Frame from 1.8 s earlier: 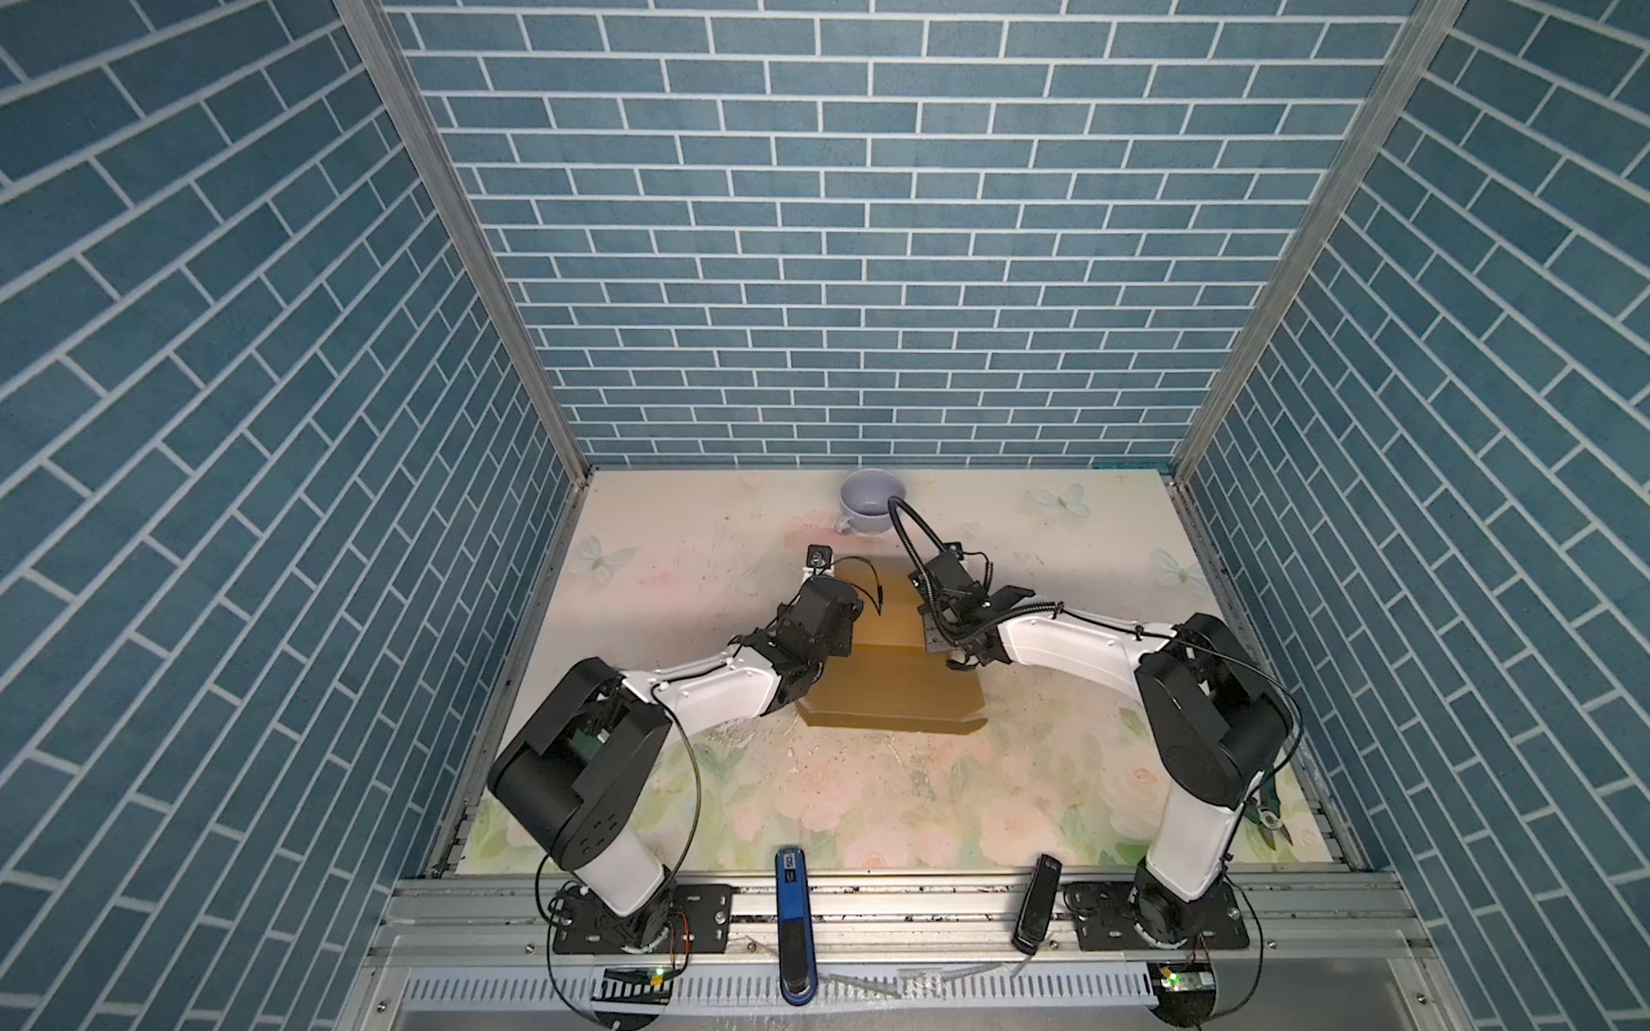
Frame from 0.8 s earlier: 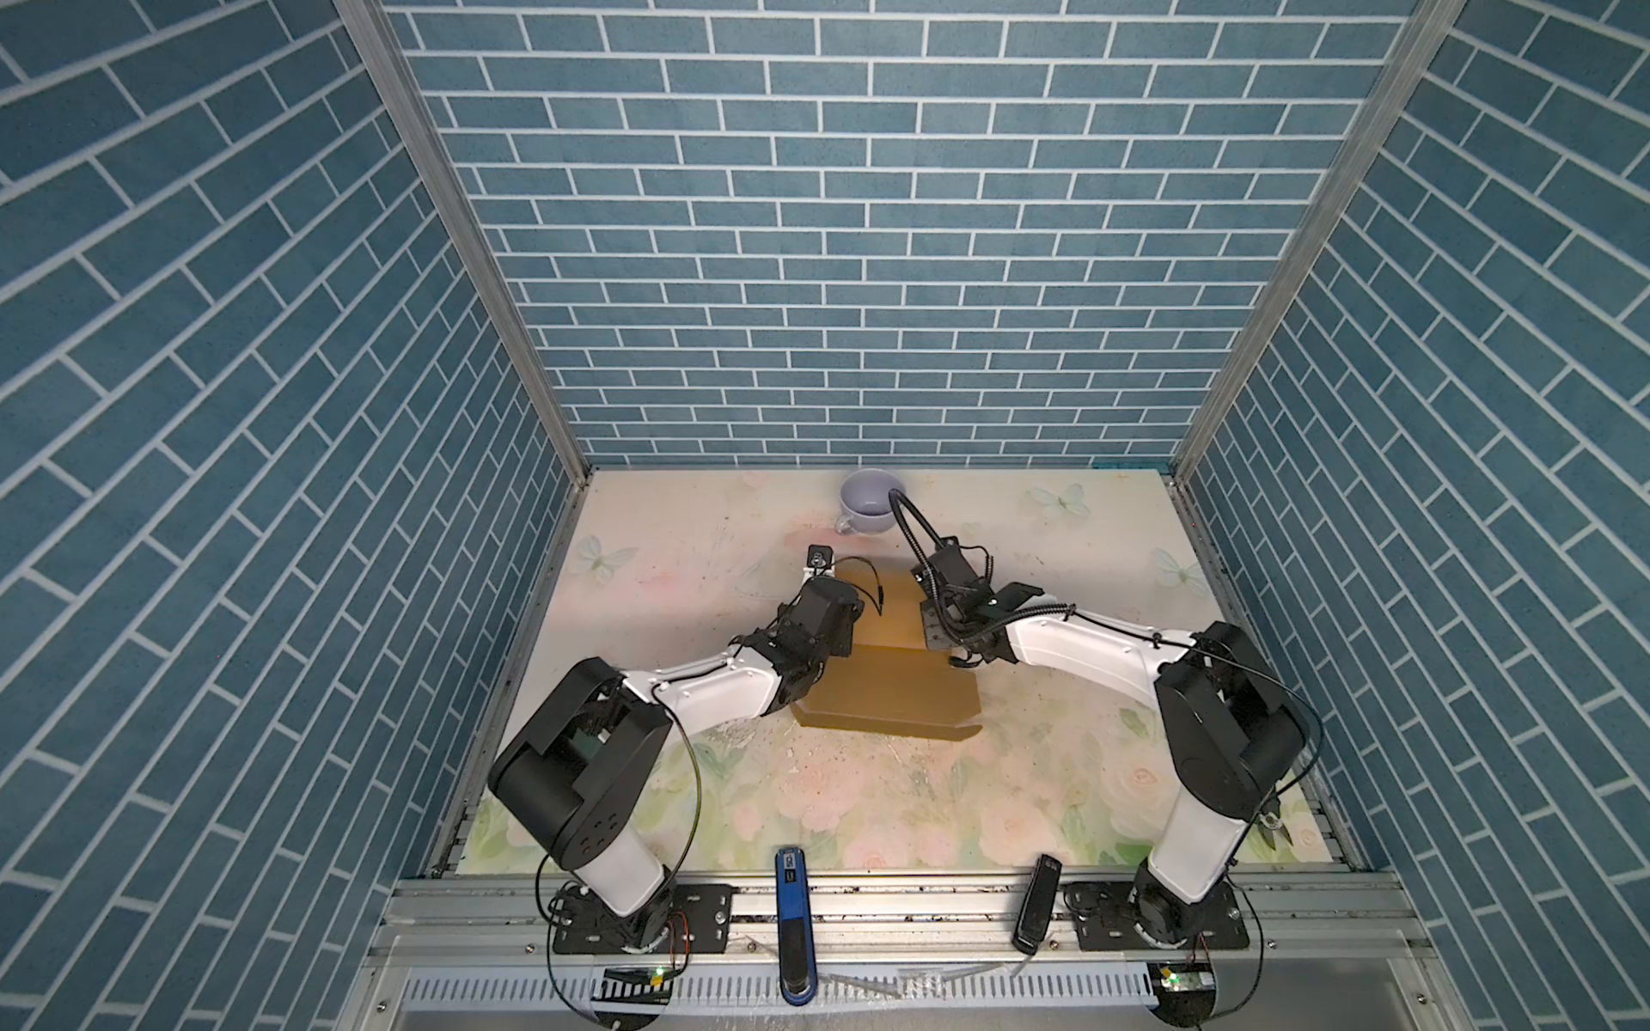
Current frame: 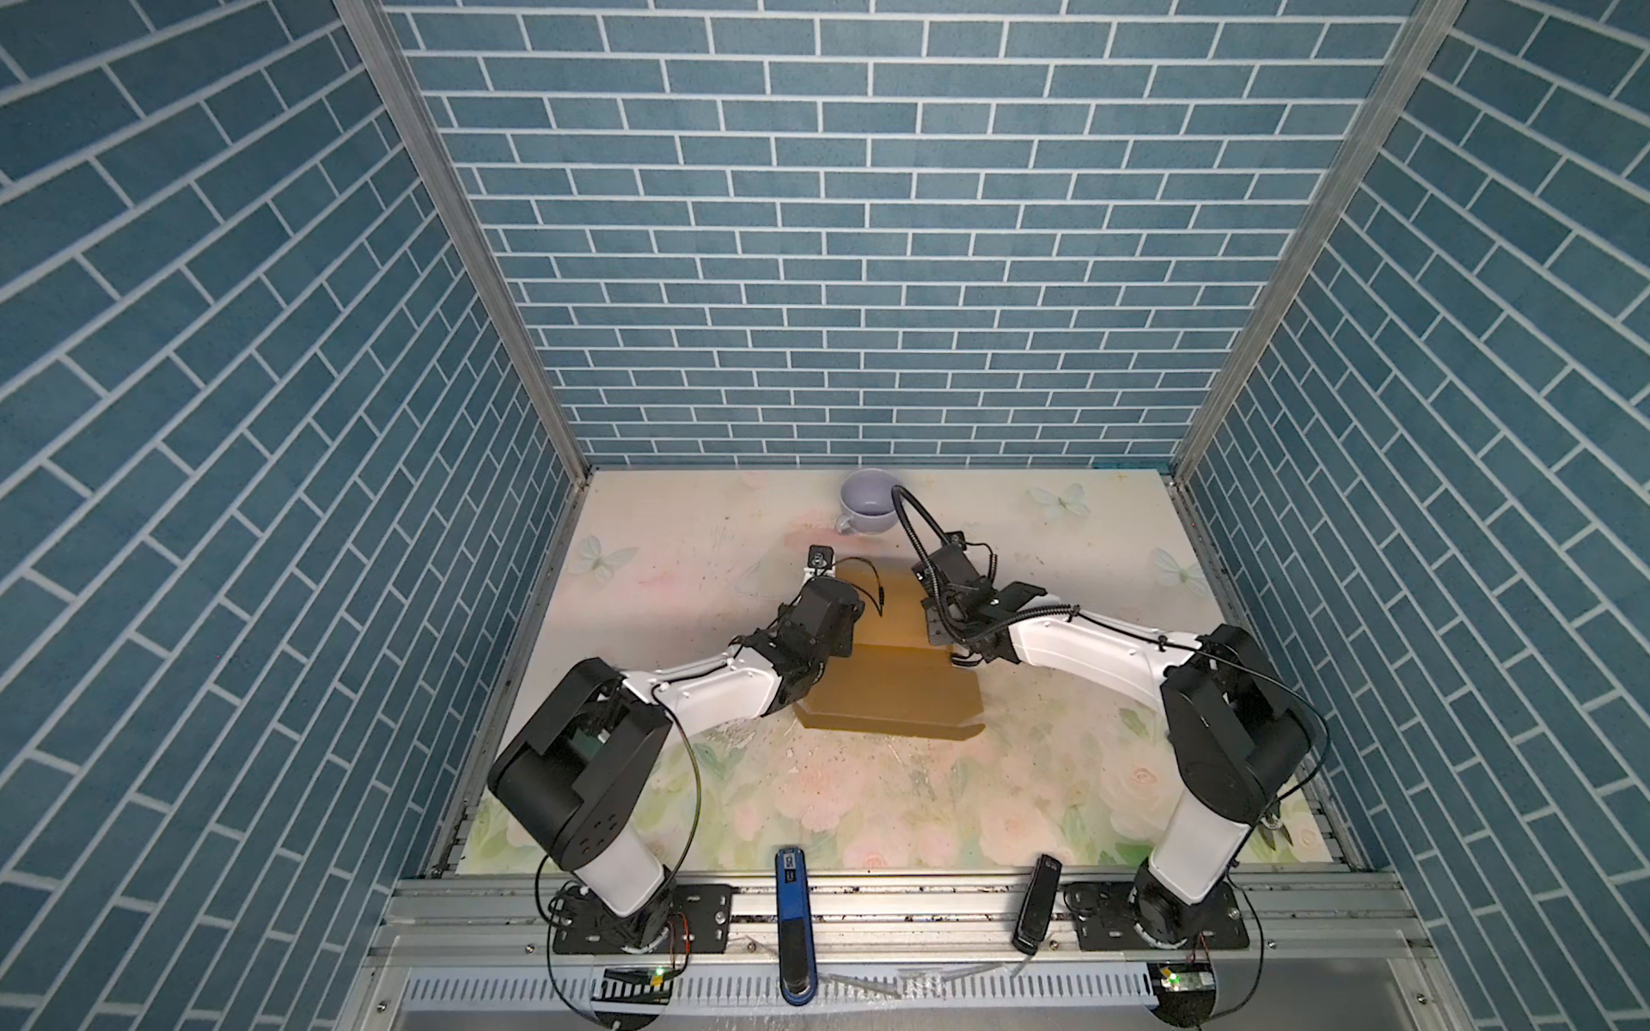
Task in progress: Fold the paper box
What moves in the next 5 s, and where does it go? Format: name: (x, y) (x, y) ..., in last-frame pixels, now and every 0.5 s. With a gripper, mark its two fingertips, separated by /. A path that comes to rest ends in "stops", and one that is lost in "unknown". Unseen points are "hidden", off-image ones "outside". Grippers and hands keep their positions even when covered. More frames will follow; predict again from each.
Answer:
robot's left gripper: (826, 607)/(827, 608) (824, 609)/(825, 609) (824, 609)/(825, 609) (825, 608)/(825, 608) (827, 602)/(827, 602) (830, 600)/(831, 600) (828, 602)/(828, 602) (814, 623)/(814, 623) (801, 641)/(801, 641) (799, 619)/(799, 619) (800, 641)/(800, 641)
robot's right gripper: (950, 610)/(956, 609) (952, 606)/(955, 605) (945, 612)/(957, 611) (942, 628)/(956, 626) (941, 628)/(956, 627) (940, 630)/(955, 629) (936, 637)/(951, 636) (925, 651)/(938, 649) (914, 651)/(930, 649) stops

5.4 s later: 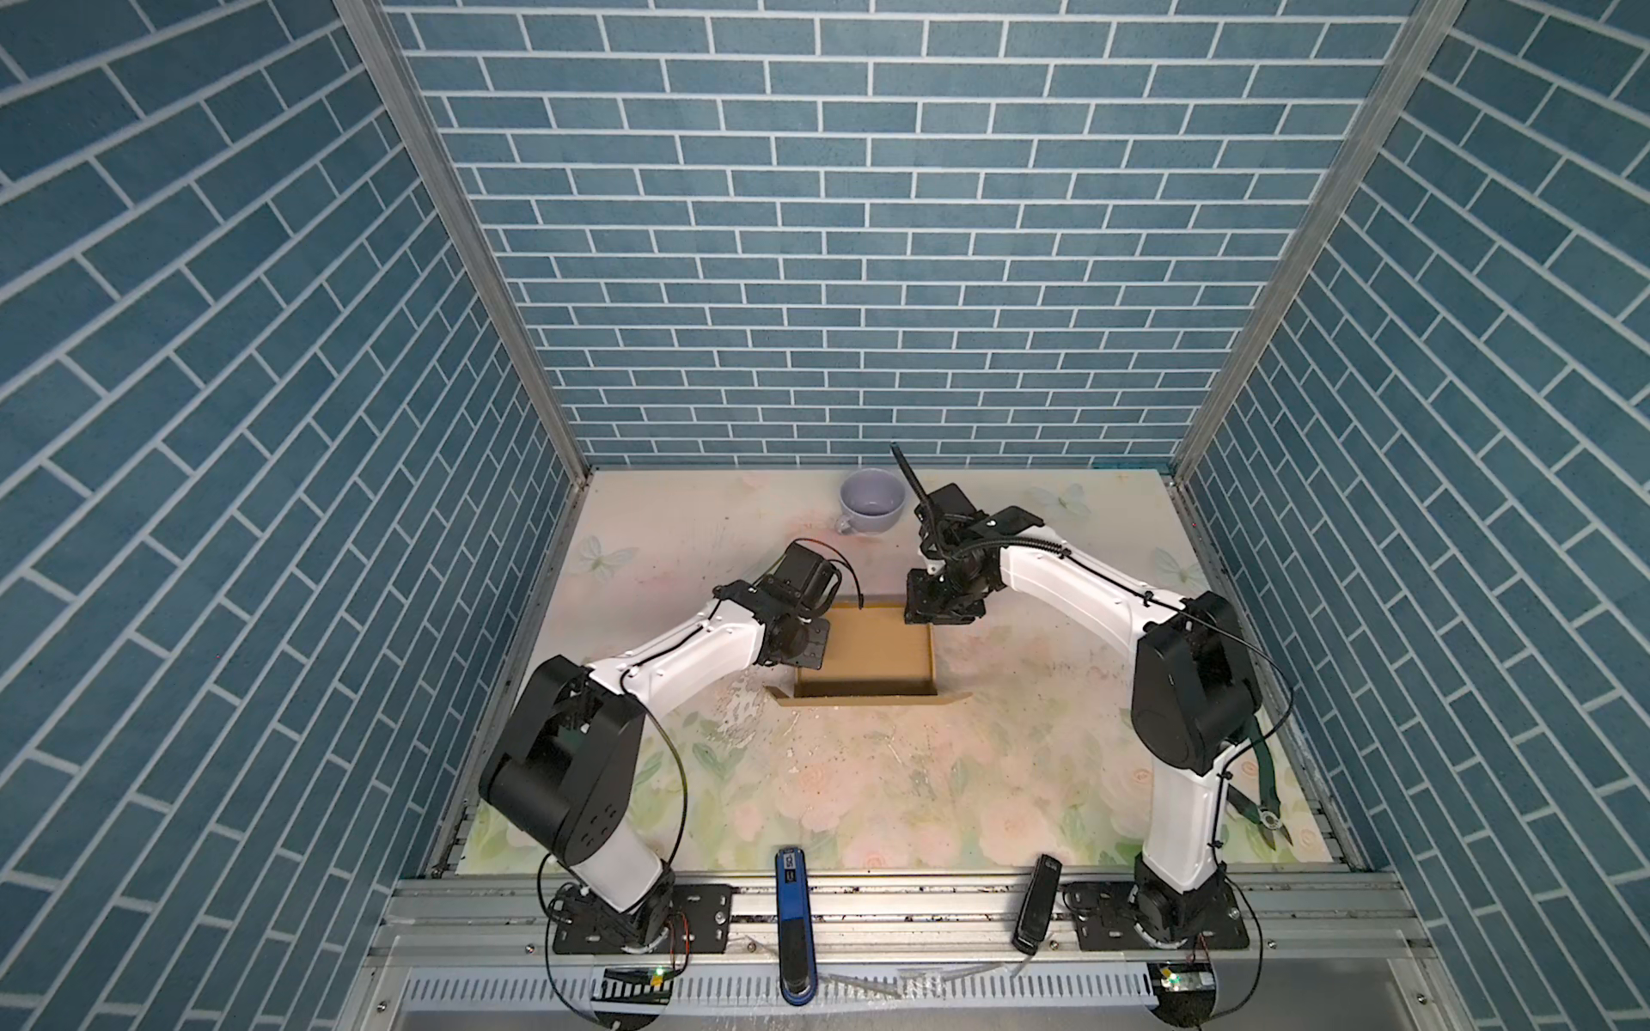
robot's left gripper: (800, 646)/(801, 646) (799, 642)/(812, 645) (781, 597)/(801, 600) (722, 586)/(748, 584) (763, 686)/(789, 686) (798, 727)/(821, 727) (786, 733)/(807, 730) (788, 692)/(808, 688) (779, 678)/(800, 675) (792, 656)/(813, 653) (807, 631)/(828, 629)
robot's right gripper: (905, 620)/(930, 620) (910, 611)/(935, 612) (919, 602)/(944, 603) (976, 577)/(1000, 582) (977, 608)/(994, 610) (963, 618)/(977, 619) (942, 653)/(954, 651) (918, 670)/(929, 668) (892, 683)/(902, 679) (869, 702)/(878, 695) (856, 707)/(865, 700)

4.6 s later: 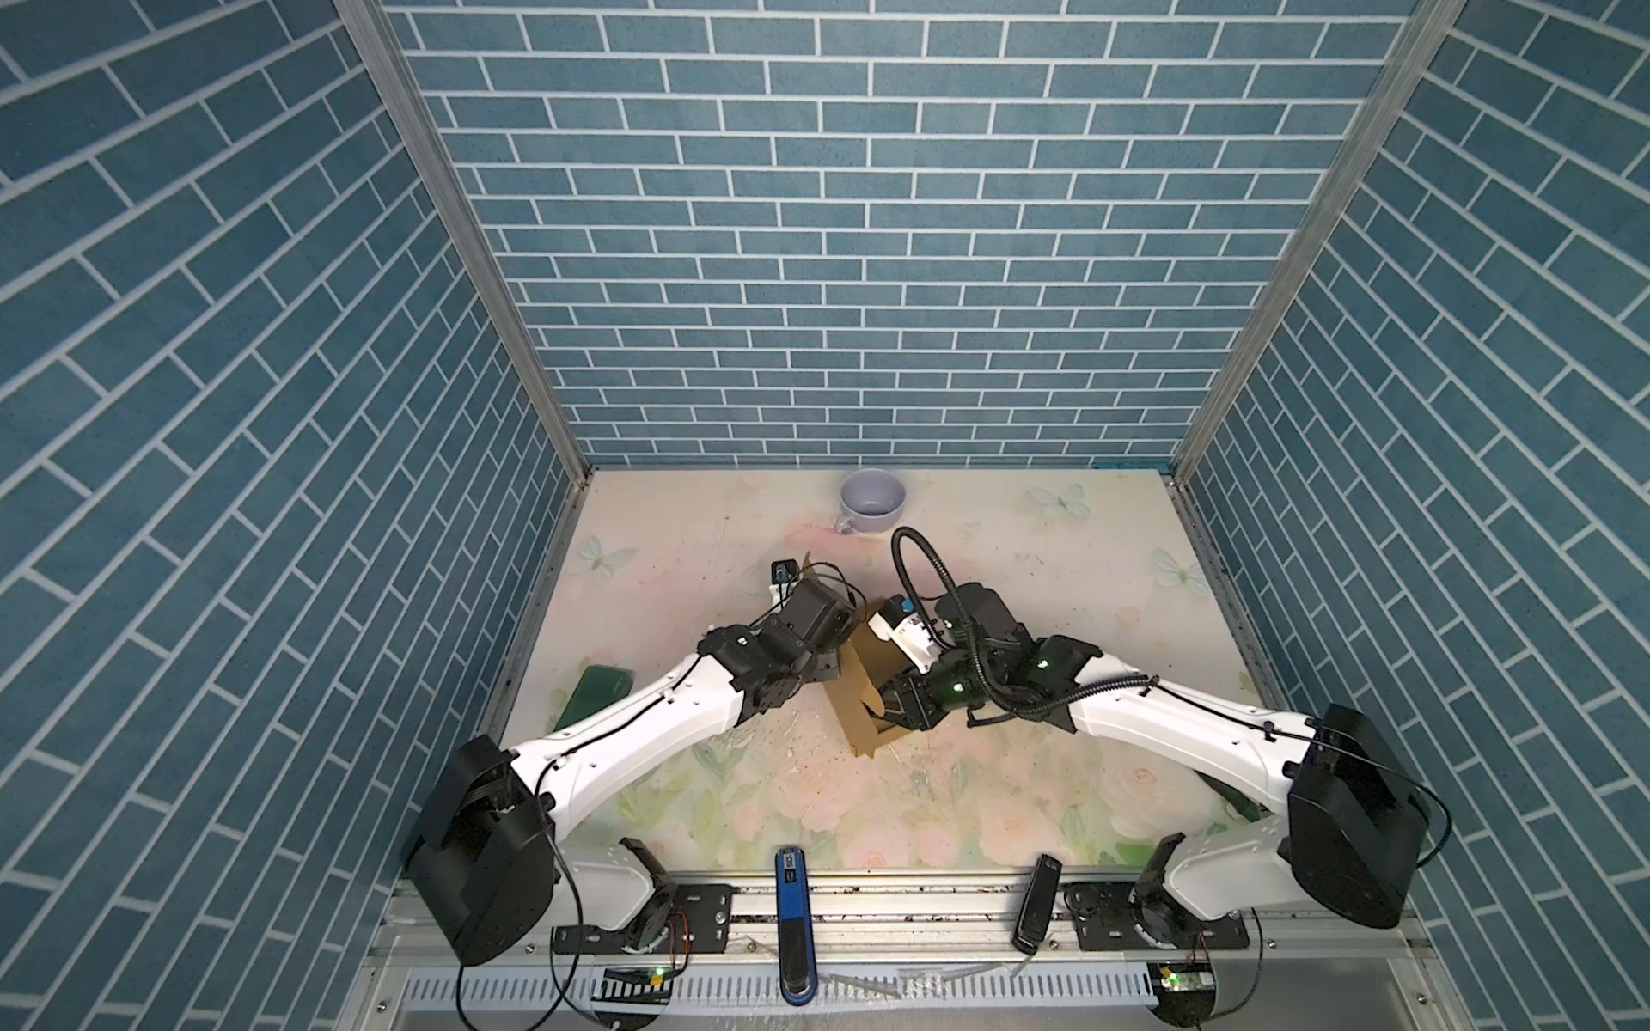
robot's left gripper: (797, 646)/(818, 643) (807, 627)/(830, 625) (784, 603)/(829, 598) (802, 610)/(844, 608) (814, 599)/(853, 599) (813, 603)/(840, 605) (816, 611)/(830, 614) (817, 609)/(820, 610) (827, 583)/(830, 585) (849, 590)/(851, 592) (863, 594)/(864, 595)
robot's right gripper: (864, 709)/(873, 702) (856, 698)/(865, 692) (857, 674)/(868, 668) (868, 675)/(879, 669) (917, 670)/(929, 666) (945, 655)/(957, 652) (961, 644)/(973, 642) (964, 629)/(976, 627) (969, 621)/(980, 619) stops

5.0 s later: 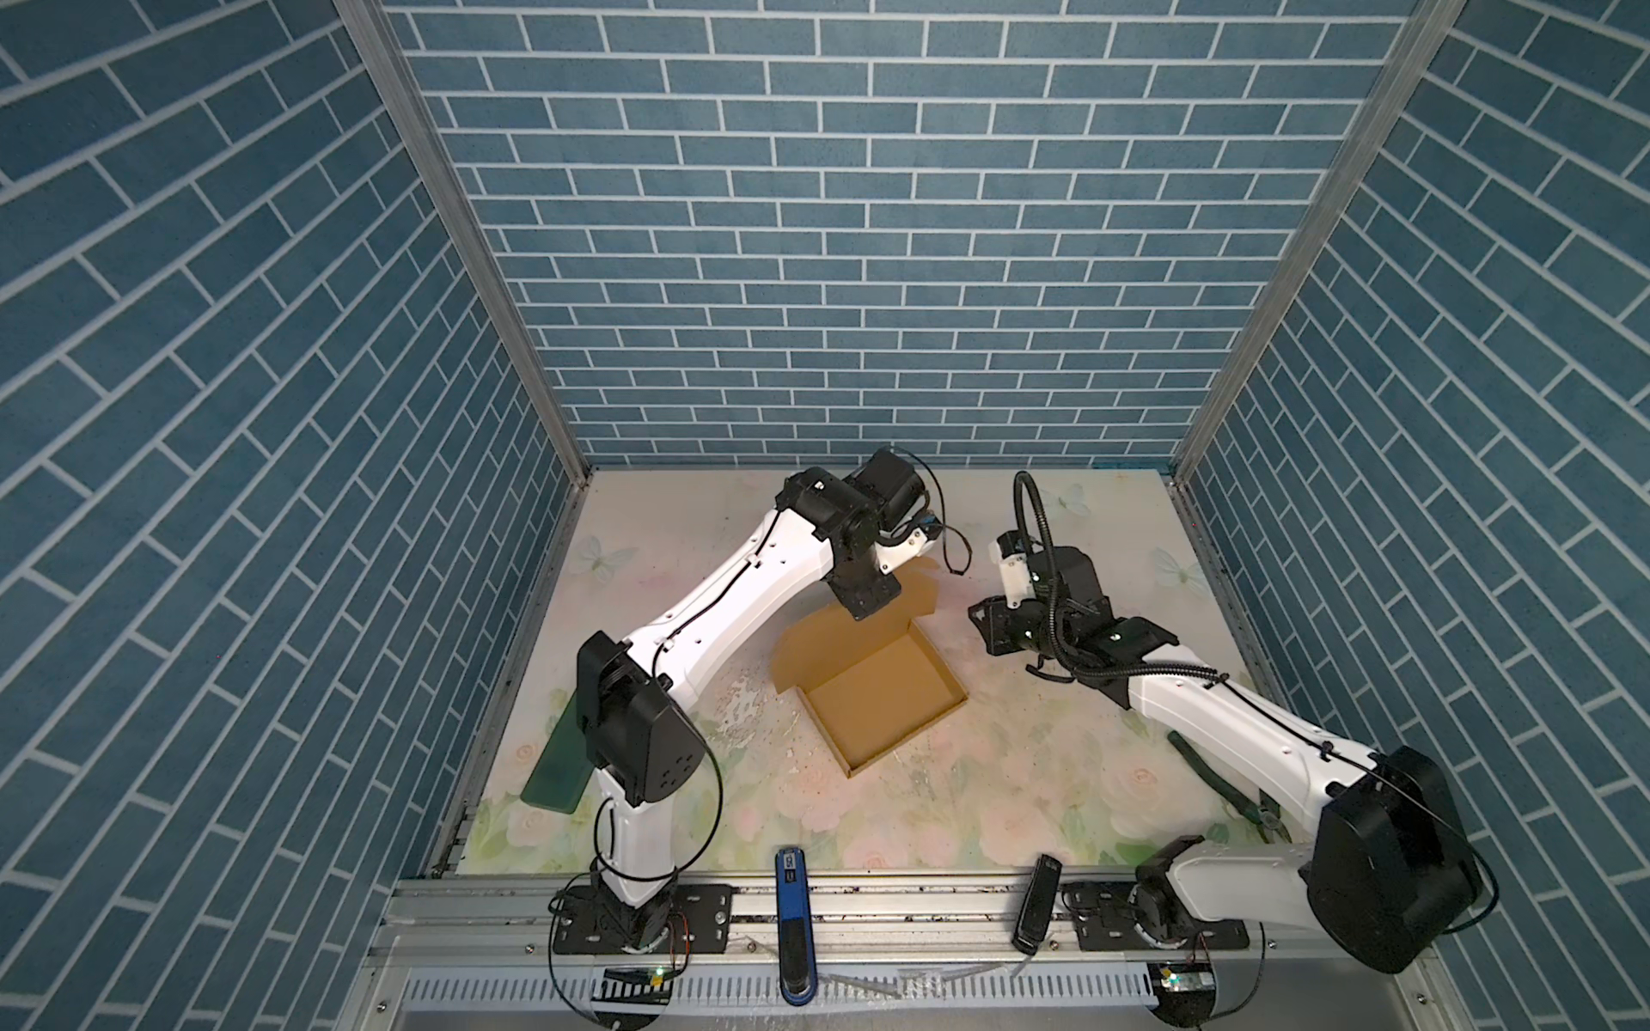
brown cardboard box: (871, 675) (884, 680) (887, 681) (890, 686) (890, 686) (896, 684) (904, 683) (900, 670) (898, 660) stops
robot's left gripper: (863, 594)/(864, 595) (880, 598)/(880, 600) (886, 600)/(887, 602) (893, 607)/(894, 608) (895, 608)/(896, 609) (898, 606)/(898, 607) (906, 605)/(906, 606) (903, 583)/(914, 598) (816, 553)/(840, 572) (777, 580)/(802, 594) (809, 571)/(832, 583)

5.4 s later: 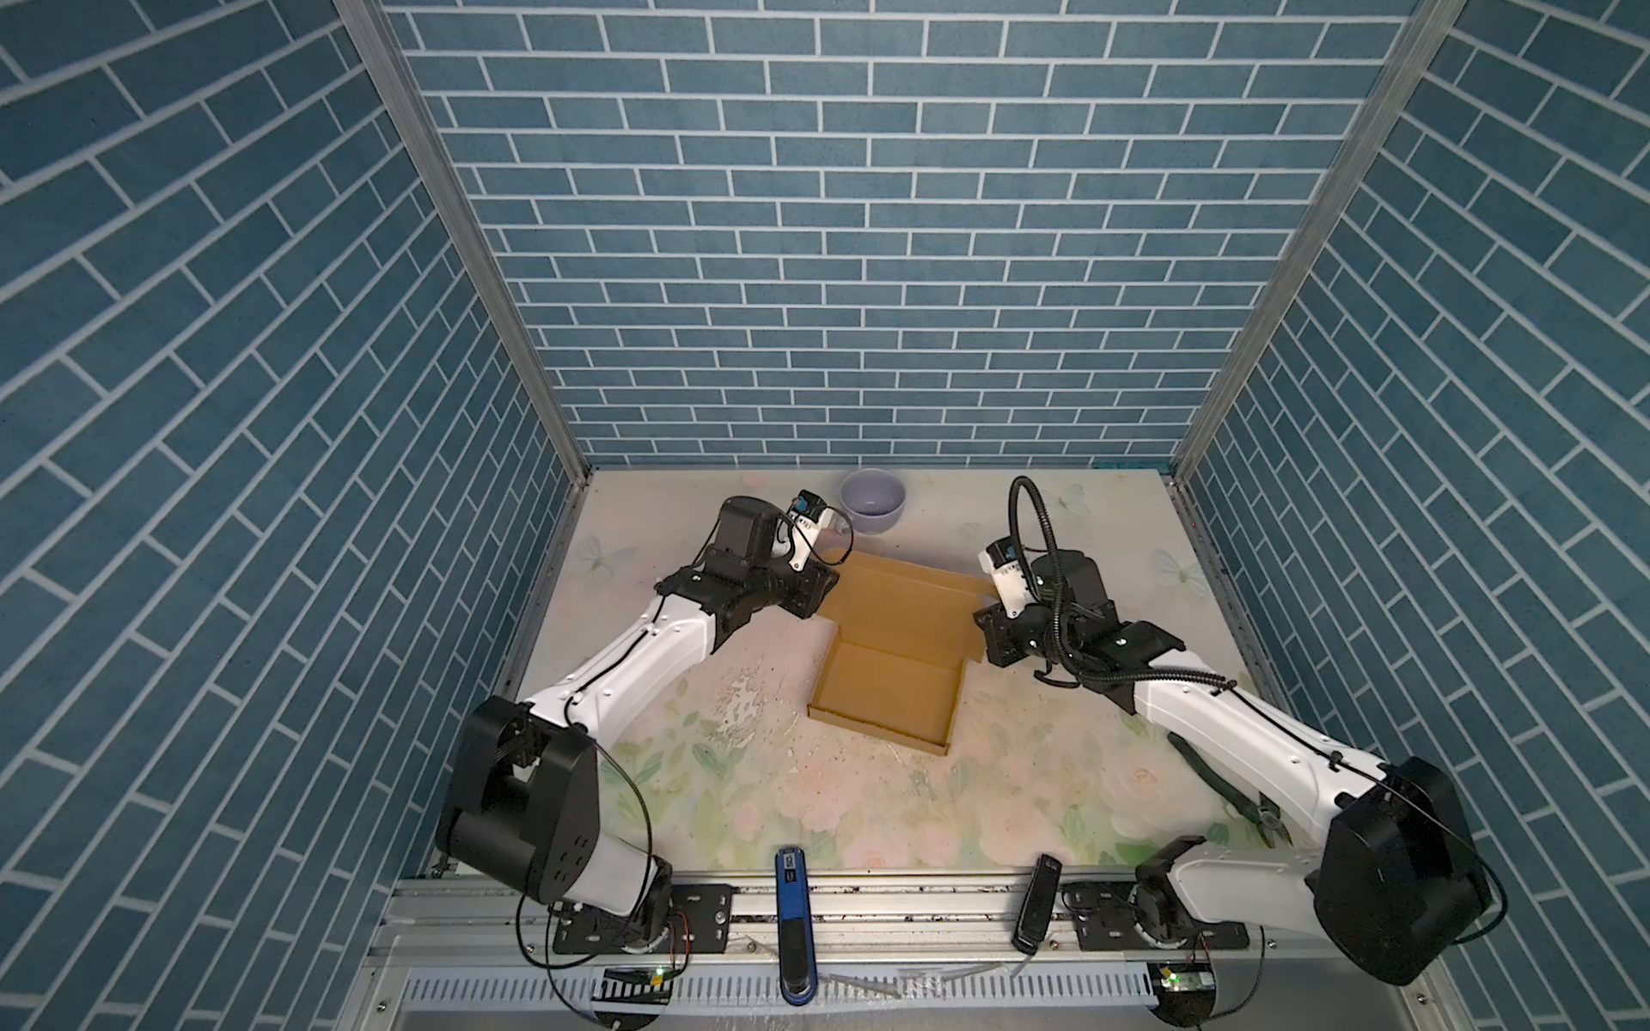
robot's left gripper: (814, 565)/(836, 577) (819, 569)/(840, 579) (826, 572)/(842, 580) (833, 577)/(846, 583) (840, 564)/(851, 569) (845, 562)/(848, 563) (846, 568)/(847, 568) (843, 585)/(844, 586) (837, 594)/(838, 594) (830, 597)/(830, 597) (824, 609)/(825, 609)

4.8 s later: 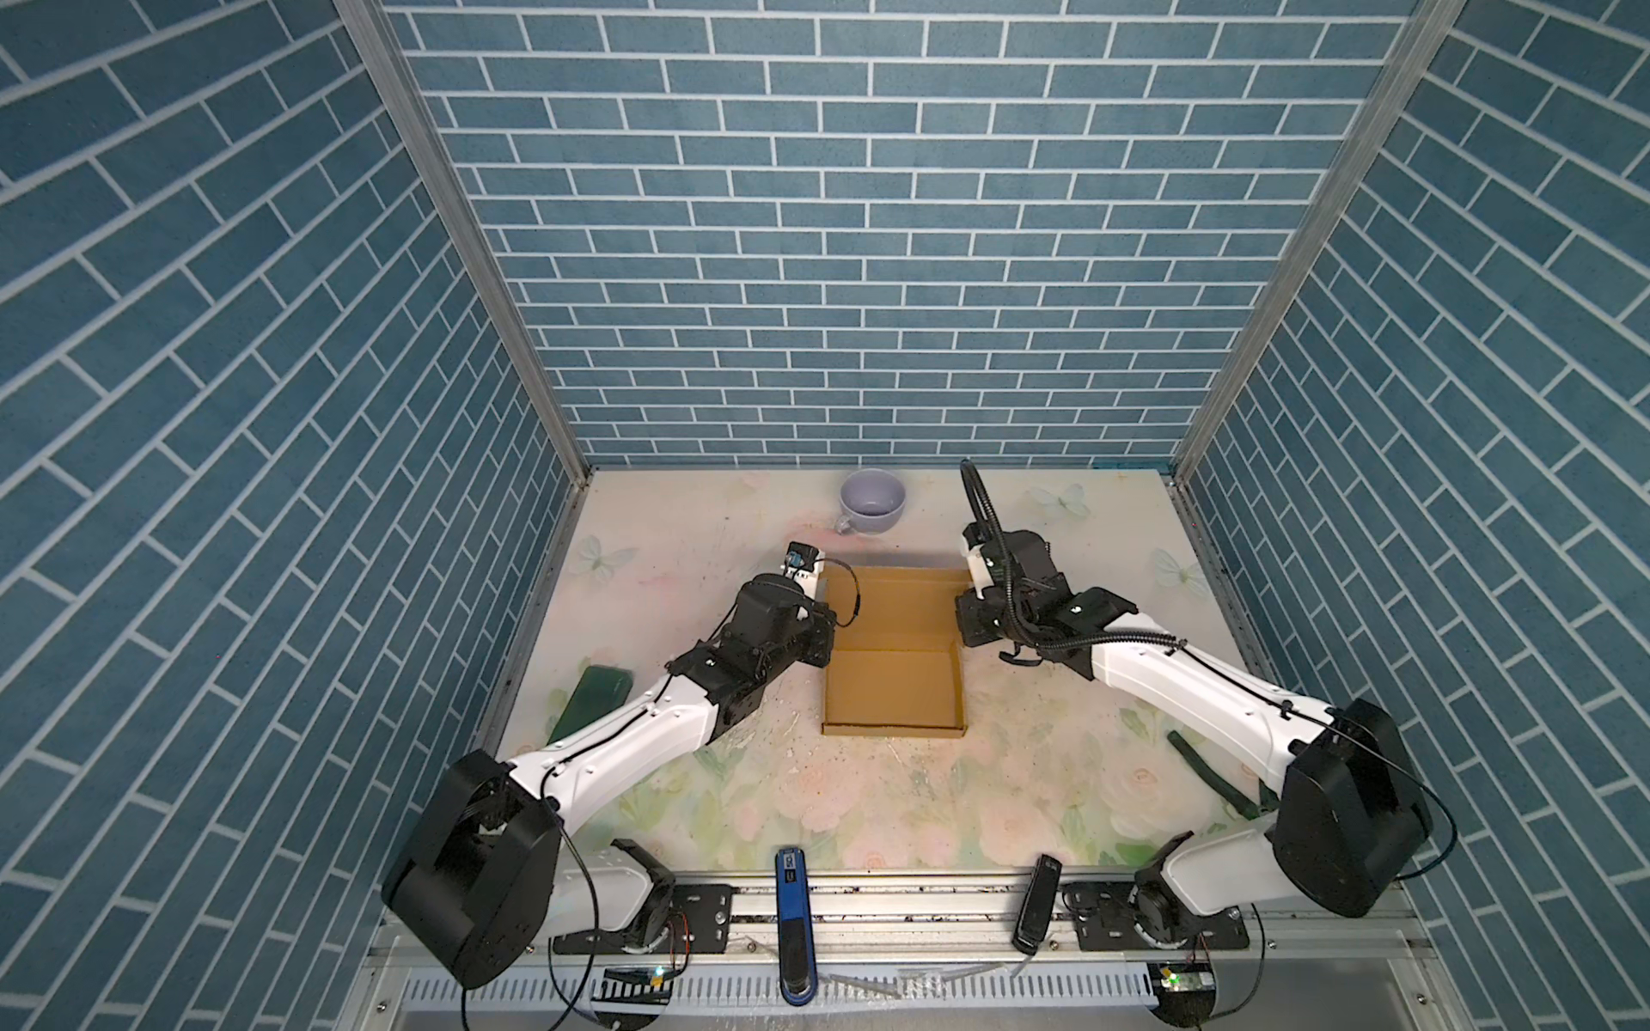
brown cardboard box: (895, 652) (887, 657) (884, 662) (879, 670) (873, 677) (867, 682) (861, 688) (852, 686) stops
robot's left gripper: (827, 607)/(828, 607) (823, 609)/(824, 609) (821, 616)/(821, 616) (816, 625)/(817, 625) (813, 635)/(813, 636) (807, 647)/(808, 647) (801, 656)/(802, 656) (791, 669)/(791, 669) (783, 680)/(784, 680) stops
robot's right gripper: (959, 606)/(964, 605) (951, 621)/(959, 620) (948, 625)/(955, 624) (945, 640)/(950, 639) (943, 644)/(946, 643) (936, 650)/(940, 649) (931, 655)/(934, 654) (921, 663)/(924, 663) (911, 677)/(916, 676) (898, 695)/(908, 692) (901, 724)/(919, 719)

